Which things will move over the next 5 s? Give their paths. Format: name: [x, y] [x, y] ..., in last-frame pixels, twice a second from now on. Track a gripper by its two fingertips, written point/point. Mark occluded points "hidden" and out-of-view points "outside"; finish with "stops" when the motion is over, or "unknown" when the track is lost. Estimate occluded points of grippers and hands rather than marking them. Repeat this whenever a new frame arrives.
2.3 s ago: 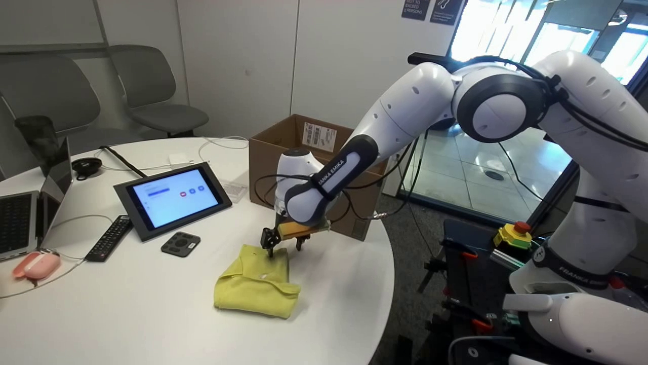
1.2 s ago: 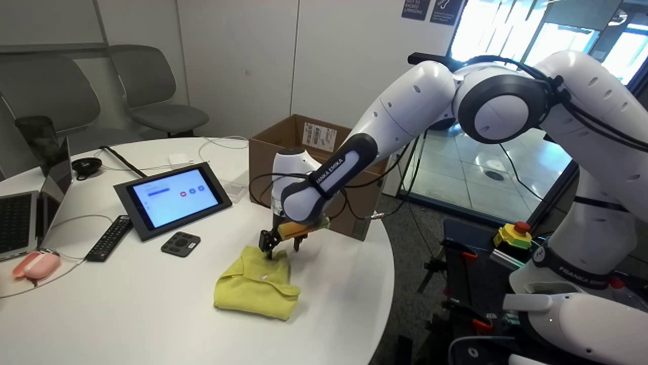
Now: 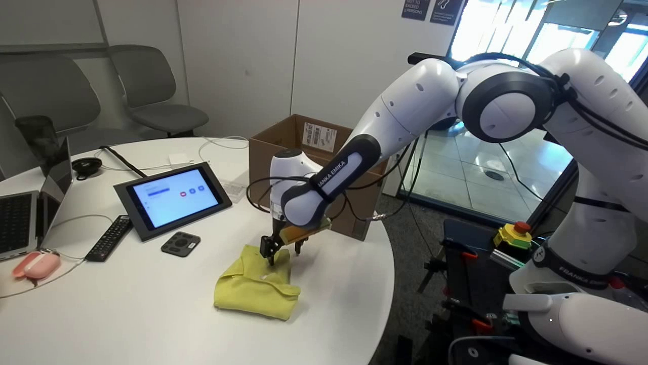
yellow-green cloth: [257, 284] [259, 283] [264, 278] [263, 279] [262, 280] [260, 282] [251, 299] [244, 305] [240, 325] [237, 344] [235, 344]
gripper: [297, 251]/[273, 263] [297, 254]/[276, 264] [292, 257]/[285, 261] [289, 258]/[287, 259] [281, 256]/[279, 258] [273, 261]/[272, 262] [267, 279]/[266, 281] [256, 279]/[255, 281] [252, 307]/[251, 310] [253, 346]/[252, 357] [251, 336]/outside

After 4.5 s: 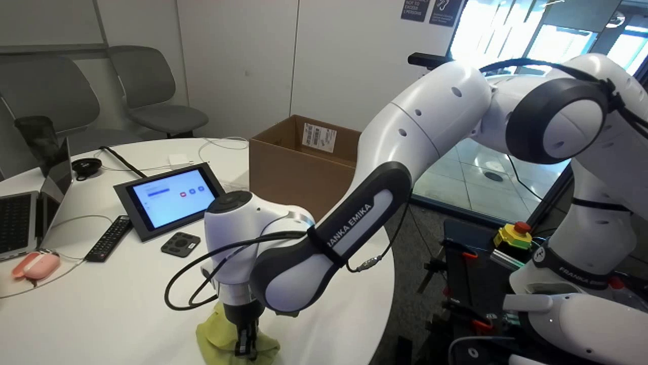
yellow-green cloth: [237, 344] [235, 344] [235, 344] [235, 344] [235, 344] [235, 344] [235, 344] [236, 345] [238, 346] [237, 335] [238, 316]
gripper: [253, 345]/[252, 354] [252, 337]/outside [238, 329]/outside [233, 319]/[224, 360] [242, 327]/outside [249, 336]/outside [248, 328]/[217, 364] [255, 337]/outside [254, 347]/outside [247, 356]/[244, 360] [247, 328]/[245, 331]

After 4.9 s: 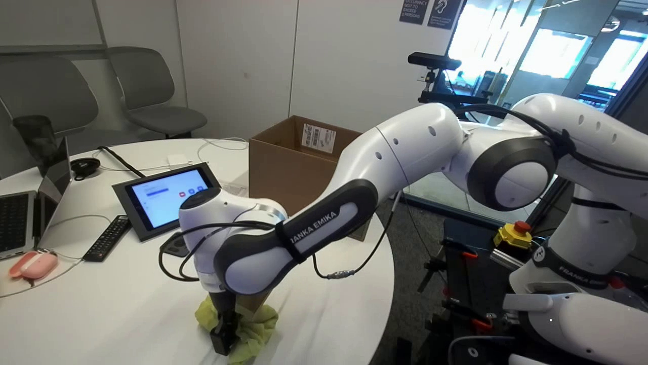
yellow-green cloth: [237, 324] [244, 260] [259, 199] [288, 150] [313, 130] [331, 133] [337, 140] hidden hidden hidden hidden
gripper: [247, 334]/[245, 337] [250, 277]/[248, 279] [264, 212]/[262, 214] [291, 162]/[289, 163] [318, 138]/[316, 139] [336, 140]/[334, 141] [337, 146]/[334, 146] [337, 155]/[333, 155] [343, 154]/[325, 155] [339, 140]/[315, 142] [336, 126]/[313, 130]

